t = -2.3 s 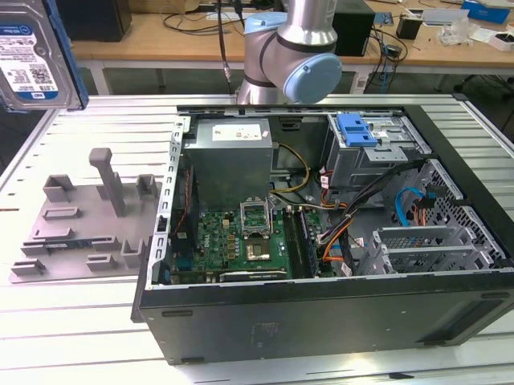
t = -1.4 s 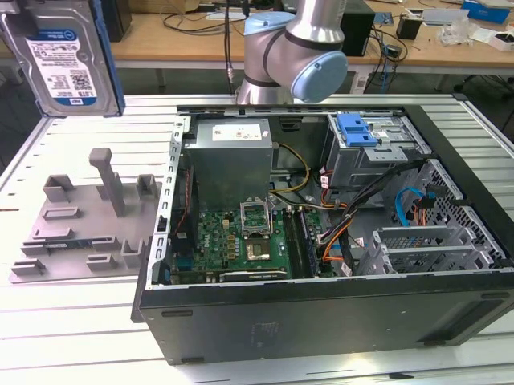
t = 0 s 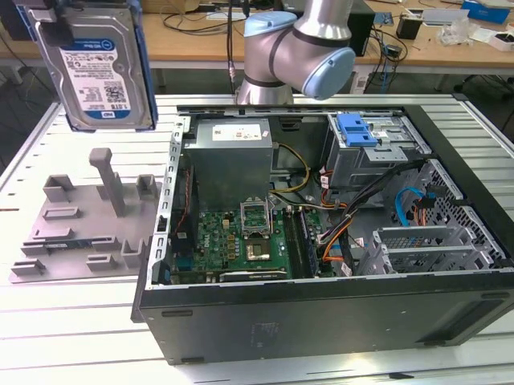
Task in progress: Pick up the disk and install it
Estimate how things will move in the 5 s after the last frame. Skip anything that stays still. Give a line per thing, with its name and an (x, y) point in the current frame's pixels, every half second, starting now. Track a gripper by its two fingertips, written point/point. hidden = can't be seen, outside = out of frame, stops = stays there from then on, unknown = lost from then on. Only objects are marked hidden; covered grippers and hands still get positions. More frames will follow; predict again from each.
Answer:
hard disk in blue caddy: (95, 66) (109, 72) (124, 78) (140, 84) (156, 88) (184, 95) (216, 101) (244, 107) (278, 112) (308, 117) (327, 120)
gripper: (69, 38)/(61, 48) (80, 41)/(73, 52) (93, 45)/(86, 56) (111, 49)/(105, 60) (133, 53)/(129, 65) (161, 59)/(158, 71) (186, 63)/(185, 77) (213, 68)/(214, 82) (239, 71)/(241, 86) (280, 77)/(285, 92) (306, 80)/(314, 95)

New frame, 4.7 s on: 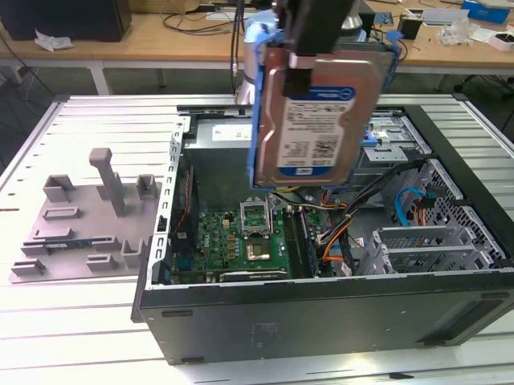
hard disk in blue caddy: (316, 119) (335, 120) (342, 121) (342, 121) (353, 122) (363, 122) (374, 124) (389, 129) (406, 133) (430, 137) (448, 140)
gripper: (291, 78)/(297, 93) (311, 80)/(319, 96) (312, 80)/(319, 96) (312, 80)/(319, 96) (312, 80)/(320, 96) (326, 80)/(335, 96) (344, 82)/(355, 98) (360, 86)/(371, 103) (379, 89)/(392, 106) (405, 92)/(420, 109) (427, 95)/(444, 112)

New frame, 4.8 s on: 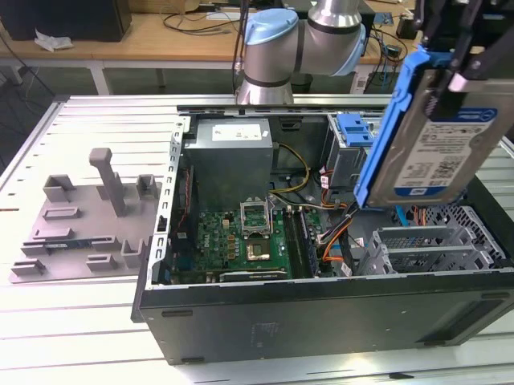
hard disk in blue caddy: (443, 140) (455, 142) (462, 142) (463, 142) (462, 142) (464, 142) (469, 144) (473, 148) (476, 151) (480, 154) (484, 156)
gripper: (419, 94)/(435, 111) (435, 96)/(453, 114) (440, 96)/(457, 114) (441, 96)/(459, 114) (441, 96)/(458, 114) (442, 97)/(459, 116) (446, 99)/(463, 117) (449, 103)/(467, 122) (455, 106)/(473, 125) (460, 107)/(477, 127) (464, 109)/(481, 129)

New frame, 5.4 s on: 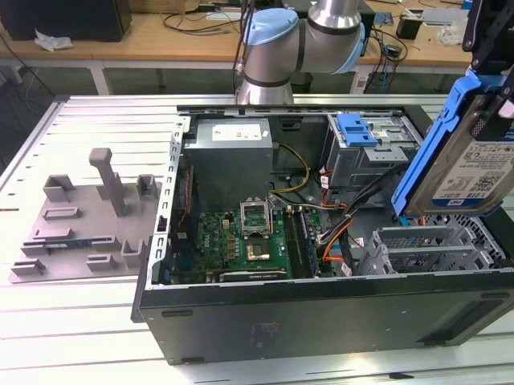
hard disk in blue caddy: (484, 157) (481, 156) (476, 154) (476, 156) (475, 158) (475, 161) (475, 162) (474, 163) (473, 166) (472, 168) (471, 170)
gripper: (464, 111)/(481, 130) (461, 110)/(477, 129) (458, 109)/(473, 128) (456, 111)/(471, 130) (456, 114)/(471, 133) (456, 116)/(472, 135) (456, 117)/(471, 136) (455, 119)/(470, 138) (454, 121)/(470, 140) (454, 124)/(469, 143) (453, 126)/(468, 145)

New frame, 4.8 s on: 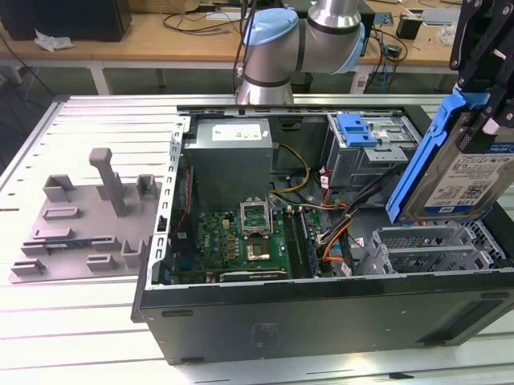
hard disk in blue caddy: (471, 169) (470, 171) (469, 173) (469, 176) (468, 179) (467, 181) (465, 184) (464, 187) (463, 190) (462, 191) (461, 194)
gripper: (453, 125)/(468, 145) (453, 127)/(468, 147) (452, 130)/(467, 149) (451, 133)/(466, 153) (450, 136)/(465, 156) (449, 139)/(464, 158) (448, 142)/(463, 162) (447, 145)/(461, 165) (446, 148)/(460, 168) (445, 150)/(460, 170) (444, 153)/(459, 173)

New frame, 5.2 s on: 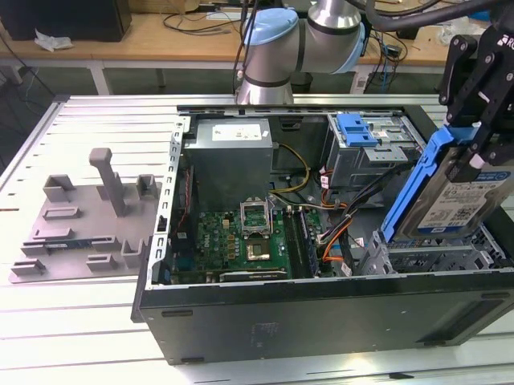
hard disk in blue caddy: (460, 195) (459, 197) (457, 200) (456, 202) (454, 205) (452, 209) (449, 213) (442, 221) (432, 234) (423, 246) (413, 258)
gripper: (444, 154)/(458, 174) (443, 157)/(456, 177) (441, 160)/(455, 179) (439, 163)/(453, 183) (437, 167)/(450, 187) (434, 171)/(447, 191) (432, 175)/(445, 195) (430, 179)/(443, 199) (427, 184)/(439, 204) (423, 188)/(437, 213) (423, 188)/(437, 213)

